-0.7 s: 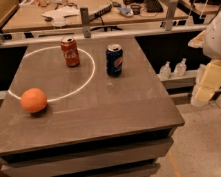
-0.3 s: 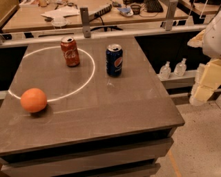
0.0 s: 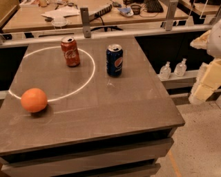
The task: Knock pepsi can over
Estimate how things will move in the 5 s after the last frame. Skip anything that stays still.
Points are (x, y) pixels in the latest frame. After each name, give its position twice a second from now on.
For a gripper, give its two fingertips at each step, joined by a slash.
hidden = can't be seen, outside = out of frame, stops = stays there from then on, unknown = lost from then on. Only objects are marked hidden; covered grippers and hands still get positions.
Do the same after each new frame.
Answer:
blue Pepsi can: (114, 60) (114, 60) (114, 60) (114, 60) (114, 60) (114, 60) (114, 60) (114, 60) (114, 60) (109, 57) (103, 55)
robot gripper: (193, 102)/(191, 44) (181, 99)/(187, 49) (169, 94)/(176, 49) (158, 91)/(166, 47) (149, 90)/(161, 50) (130, 89)/(142, 54) (119, 83)/(130, 54) (113, 74)/(121, 54) (107, 65)/(113, 53) (104, 66)/(107, 49) (103, 68)/(100, 45)

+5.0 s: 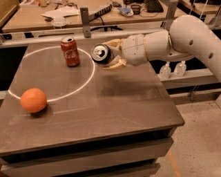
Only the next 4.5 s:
blue Pepsi can: (103, 55) (101, 55) (100, 58) (100, 64) (98, 69) (96, 74) (97, 78) (98, 85) (98, 88) (98, 89)
robot gripper: (103, 68)/(100, 45) (102, 68)/(98, 45) (102, 71)/(95, 48) (104, 75)/(94, 54) (106, 78)/(91, 62) (106, 81)/(87, 67) (107, 85)/(87, 71) (116, 90)/(80, 71) (122, 90)/(80, 59) (126, 88)/(83, 46)

